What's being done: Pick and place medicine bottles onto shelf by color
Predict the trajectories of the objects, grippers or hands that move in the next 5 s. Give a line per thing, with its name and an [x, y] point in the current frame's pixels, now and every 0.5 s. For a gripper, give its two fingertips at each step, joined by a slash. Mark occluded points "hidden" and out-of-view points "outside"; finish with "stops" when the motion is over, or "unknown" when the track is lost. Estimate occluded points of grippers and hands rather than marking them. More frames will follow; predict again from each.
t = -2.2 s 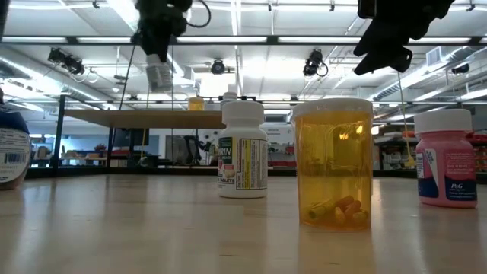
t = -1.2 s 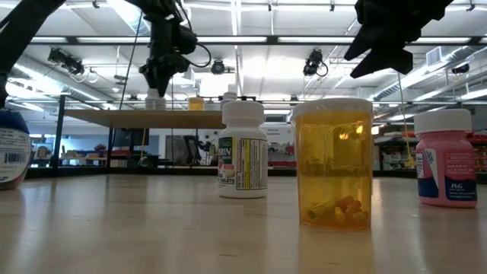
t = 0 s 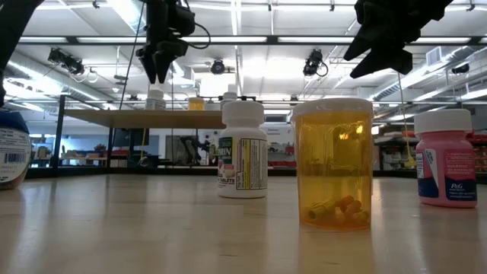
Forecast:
clear bottle with blue cap: [6, 148] [6, 148] [6, 148] [6, 148] [6, 148] [6, 148] [7, 148] [11, 148] [47, 89] [98, 76] [120, 68]
robot's left gripper: [152, 84]/[161, 84] [161, 64]/[173, 60] [116, 47]/[131, 33] [12, 60]/[41, 52] outside/[20, 100] outside/[18, 120] outside/[18, 123] outside/[16, 120] [33, 66]/[49, 62] [95, 66]/[110, 61] [115, 54]/[127, 49]
robot's right gripper: [345, 62]/[351, 78] [346, 61]/[352, 78] [353, 58]/[356, 77] [357, 57]/[357, 75] [361, 55]/[360, 74] [361, 55]/[360, 74] [361, 55]/[359, 74] [358, 57]/[358, 75] stops

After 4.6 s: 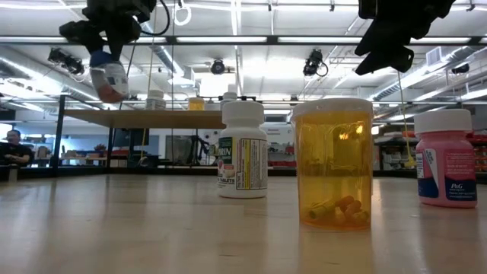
clear bottle with blue cap: [109, 77] [123, 65] [116, 83] [123, 91] [123, 95] stops
robot's left gripper: [99, 65]/[114, 60] [112, 56]/[124, 52] [108, 72]/[121, 70] [115, 79]/[128, 79] [117, 84]/[131, 84] [116, 88]/[131, 90] [114, 89]/[133, 91] [116, 84]/[133, 84] [148, 64]/[159, 61] [137, 81]/[145, 80] [131, 84]/[136, 84]

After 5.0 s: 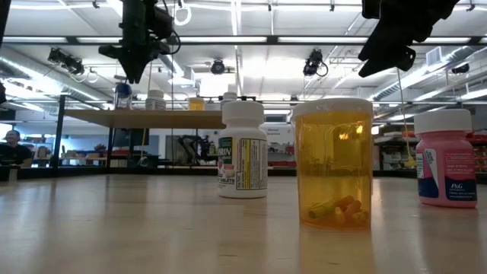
robot's left gripper: [131, 84]/[136, 84] [127, 85]/[130, 85] [124, 85]/[127, 85] [132, 83]/[137, 83] [138, 80]/[154, 79] [146, 94]/[163, 92] [141, 97]/[158, 97] [147, 97]/[163, 97] [146, 101]/[163, 101] stops

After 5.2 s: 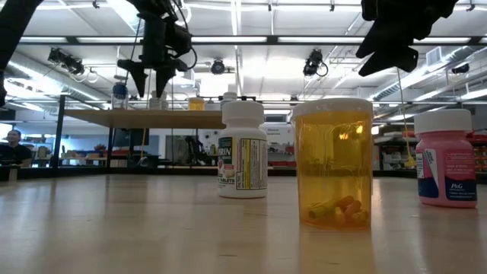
robot's left gripper: [141, 98]/[157, 98] [151, 69]/[167, 69] [128, 67]/[146, 68] [107, 71]/[128, 74] [102, 79]/[132, 85] [107, 88]/[135, 93] [108, 91]/[132, 96] [111, 92]/[129, 95] stops

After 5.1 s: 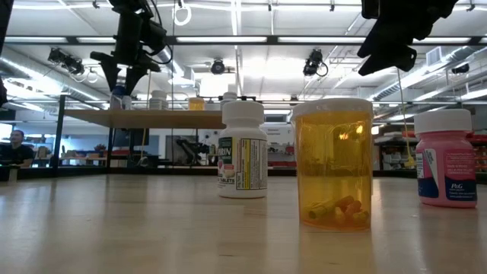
white aspirin bottle: [243, 151] [243, 151] [243, 151] [243, 151] [243, 151] [243, 151] [243, 151] [247, 151] [237, 132] [221, 96] [220, 82]
robot's left gripper: [112, 92]/[128, 95] [112, 90]/[128, 93] [140, 51]/[156, 48] outside outside outside outside outside outside outside outside
robot's right gripper: [359, 59]/[360, 76] [357, 59]/[360, 76] [355, 53]/[357, 72] [337, 45]/[336, 68] [259, 42]/[274, 76] [229, 80]/[257, 110] [226, 105]/[257, 125] [227, 121]/[255, 137] [229, 122]/[248, 134] [219, 68]/[233, 80] [212, 59]/[225, 71]

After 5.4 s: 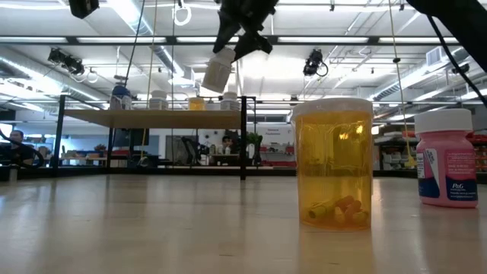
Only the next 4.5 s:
white aspirin bottle: [218, 70] [224, 78] [230, 86] [229, 88] [229, 90] [228, 92] [227, 92] stops
robot's left gripper: outside outside [137, 11]/outside [137, 11]/outside [137, 11]/outside [137, 11]/outside [136, 13]/outside [136, 13]/outside [136, 12]/outside [140, 11]/outside
robot's right gripper: [215, 52]/[227, 62] [225, 63]/[235, 72] [225, 68]/[235, 76] [225, 69]/[236, 77] [224, 68]/[236, 77] [224, 67]/[235, 76] [231, 71]/[243, 78] [228, 71]/[241, 77] [229, 70]/[242, 77] [236, 52]/[251, 63]

